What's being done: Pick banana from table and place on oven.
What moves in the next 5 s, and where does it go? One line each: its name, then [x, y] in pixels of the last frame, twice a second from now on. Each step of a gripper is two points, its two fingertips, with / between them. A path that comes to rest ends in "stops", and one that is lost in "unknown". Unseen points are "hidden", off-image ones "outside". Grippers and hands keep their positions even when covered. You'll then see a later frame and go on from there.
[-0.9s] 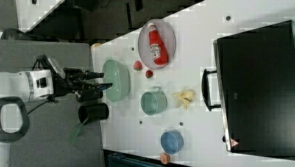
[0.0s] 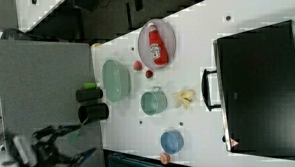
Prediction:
plush peeled banana: [185, 98] [185, 98] [185, 98] [185, 98] [181, 97] [158, 95] [135, 93] [150, 97] [176, 103] [199, 94] [223, 85]
robot gripper: [82, 125]/[97, 149] [114, 113]/[127, 133] [145, 100]/[157, 117] [174, 90]/[185, 104] [177, 97]/[186, 104] [155, 95]/[165, 102] [133, 93]/[143, 99] [146, 98]/[156, 105] [170, 105]/[179, 114] [194, 96]/[204, 106] [217, 88]/[230, 98]

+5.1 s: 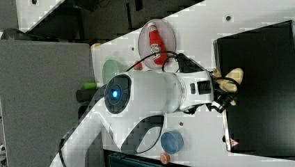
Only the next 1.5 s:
robot gripper: [223, 86]/[236, 95] [204, 86]/[222, 103] [142, 93]/[159, 111] [79, 101]/[96, 120]

